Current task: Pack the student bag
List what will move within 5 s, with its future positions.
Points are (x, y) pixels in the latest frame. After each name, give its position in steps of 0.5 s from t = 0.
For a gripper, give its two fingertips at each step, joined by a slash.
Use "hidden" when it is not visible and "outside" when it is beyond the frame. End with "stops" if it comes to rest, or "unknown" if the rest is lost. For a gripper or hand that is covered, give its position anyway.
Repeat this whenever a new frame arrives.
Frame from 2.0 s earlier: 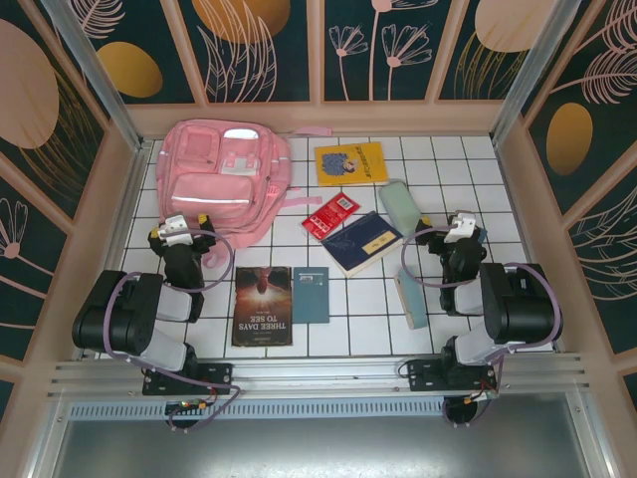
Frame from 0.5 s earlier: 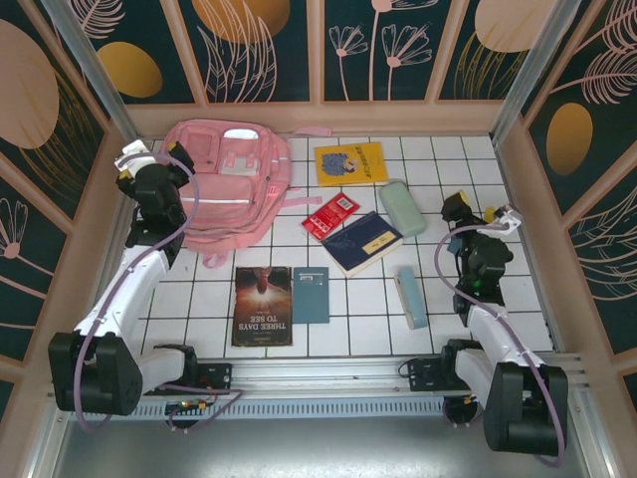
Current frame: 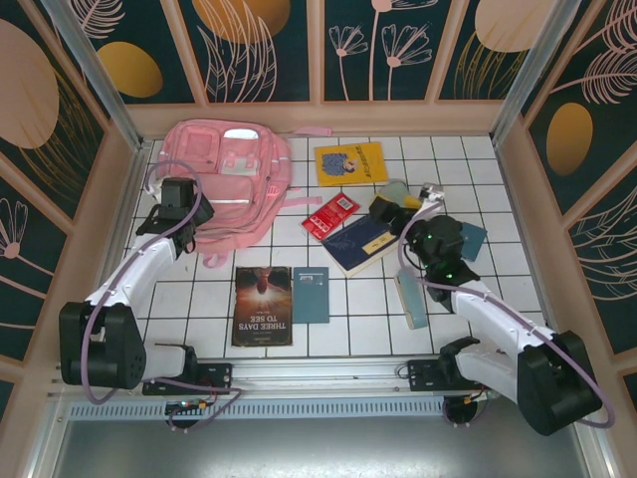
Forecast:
pink backpack: (224, 186) (225, 187) (237, 191) (238, 192) stops
robot's left gripper: (173, 219)/(198, 204) (201, 244)/(208, 238) (242, 238)/(243, 238) (232, 239)/(233, 239) (228, 235)/(245, 226) (254, 208)/(271, 205) (256, 219)/(274, 217) (258, 220)/(275, 218) (276, 218)/(284, 217) (277, 214)/(285, 212) (256, 201)/(259, 200)
robot's right gripper: (378, 194)/(406, 197) (360, 205)/(390, 205) (352, 207)/(382, 207) (333, 211)/(353, 207) (319, 196)/(328, 193) (314, 190)/(324, 187) (306, 193)/(313, 191) (308, 189)/(308, 189) (306, 201)/(306, 201) (304, 213)/(305, 213) (303, 219)/(303, 218)

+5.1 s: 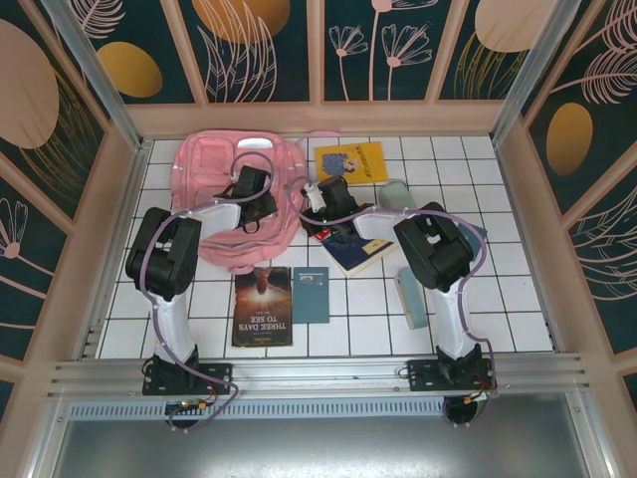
pink backpack: (239, 196) (240, 196) (251, 188) (253, 185) (252, 184) (252, 182) stops
robot's left gripper: (262, 206)/(266, 205) (265, 203)/(268, 202) (267, 202)/(269, 201) (253, 215)/(261, 211) (262, 243)/(270, 242) (259, 240)/(268, 239) (262, 231)/(271, 231) (253, 231)/(263, 231) (255, 235)/(264, 234) (260, 233)/(268, 233) (265, 222)/(273, 222)
robot's right gripper: (302, 219)/(302, 219) (293, 228)/(293, 228) (278, 241)/(278, 241) (278, 258)/(289, 250) (295, 232)/(306, 228) (294, 232)/(306, 229) (295, 232)/(307, 229) (289, 210)/(300, 214) (289, 206)/(289, 207) (287, 201)/(288, 201) (287, 198)/(287, 198)

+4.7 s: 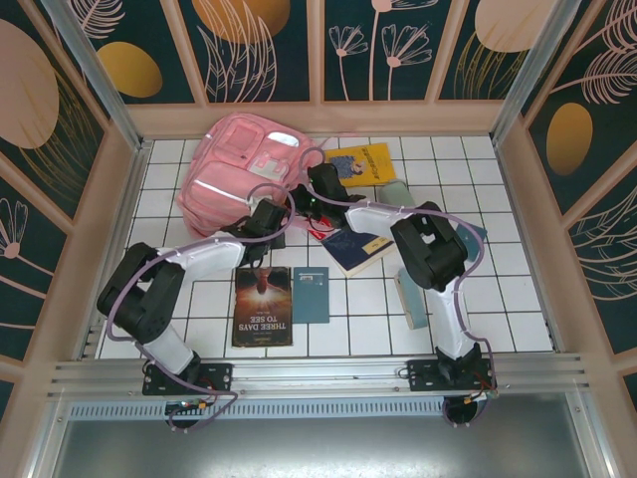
pink backpack: (250, 179) (250, 179) (250, 178) (250, 178) (250, 179) (252, 180) (258, 180) (268, 180) (279, 180) stops
robot's left gripper: (265, 232)/(272, 231) (264, 223)/(272, 223) (265, 227)/(272, 225) (265, 230)/(270, 229) (259, 232)/(266, 231) (261, 236)/(261, 236) (246, 232)/(247, 232) (212, 228)/(212, 228) (232, 235)/(239, 233) (231, 240)/(242, 237) (230, 241)/(241, 237)
robot's right gripper: (287, 201)/(287, 201) (286, 199)/(286, 199) (286, 200)/(286, 200) (286, 203)/(286, 203) (285, 201)/(285, 201) (285, 201)/(285, 201) (300, 196)/(300, 197) (328, 176)/(328, 176) (314, 185)/(326, 190) (289, 210)/(301, 216) (293, 224)/(304, 232)

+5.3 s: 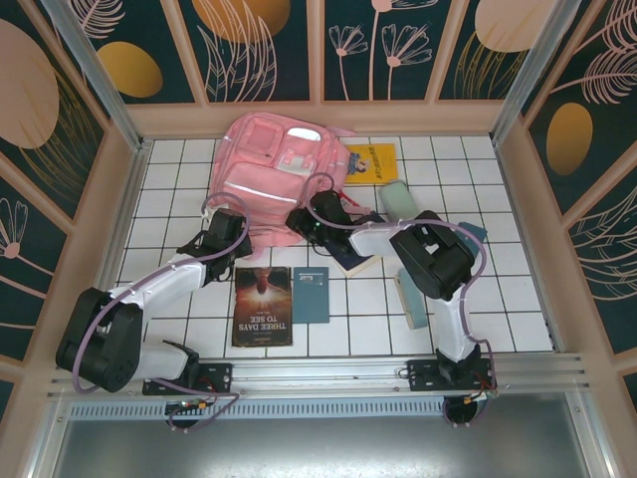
robot's left gripper: (230, 241)/(241, 237) (230, 241)/(242, 237) (233, 239)/(245, 235) (244, 232)/(244, 232) (237, 231)/(238, 230) (232, 225)/(232, 225) (248, 224)/(249, 224) (240, 226)/(241, 226) (224, 227)/(225, 227) (187, 231)/(204, 228) (227, 203)/(246, 203)
robot's right gripper: (289, 220)/(297, 226) (293, 215)/(294, 215) (295, 209)/(295, 209) (297, 208)/(297, 209) (307, 203)/(307, 204) (309, 192)/(309, 192) (320, 182)/(320, 182) (328, 181)/(328, 181) (332, 185)/(332, 185) (343, 173)/(343, 173) (329, 179)/(338, 183)

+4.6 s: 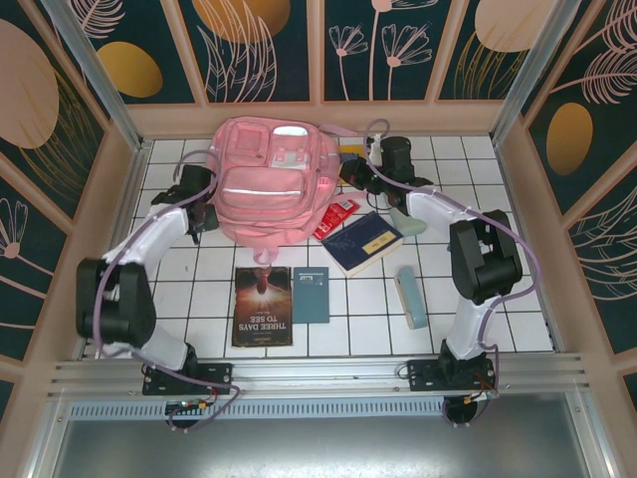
pink backpack: (275, 182) (274, 182) (273, 182) (273, 182) (272, 182) (269, 181) (265, 182) stops
robot's left gripper: (186, 226)/(206, 222) (239, 208)/(256, 209) (266, 208)/(282, 215) (267, 200)/(284, 209) (276, 201)/(295, 213) (280, 207)/(281, 208) (268, 177)/(269, 177) (268, 173)/(268, 173) (250, 177)/(268, 182) (231, 202)/(256, 210) (242, 186)/(243, 187)
robot's right gripper: (339, 171)/(340, 171) (334, 183)/(344, 188) (351, 203)/(362, 209) (351, 204)/(362, 210) (349, 206)/(360, 212) (347, 208)/(358, 214) (326, 217)/(337, 222) (291, 209)/(302, 214) (277, 197)/(286, 204) (277, 193)/(286, 200) (284, 187)/(296, 194)

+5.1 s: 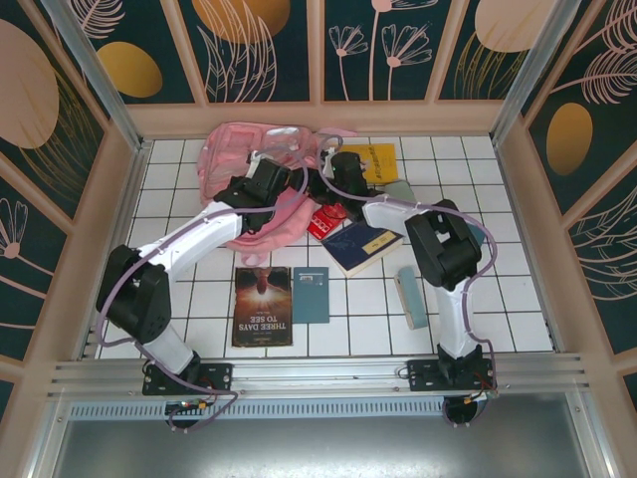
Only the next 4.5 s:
mint green pencil case: (404, 208) (404, 208) (404, 208) (404, 208) (404, 208) (403, 208) (399, 207) (398, 208) (388, 196) (327, 200)
robot's left gripper: (240, 185)/(241, 186) (245, 192)/(246, 193) (253, 184)/(254, 184) stops
robot's right gripper: (289, 179)/(300, 186) (287, 177)/(300, 182) (303, 201)/(318, 204) (353, 236)/(368, 243) (388, 203)/(415, 215) (393, 206)/(423, 212) (389, 212)/(420, 215) (389, 220)/(419, 222) (387, 209)/(413, 211) (318, 213)/(342, 213)

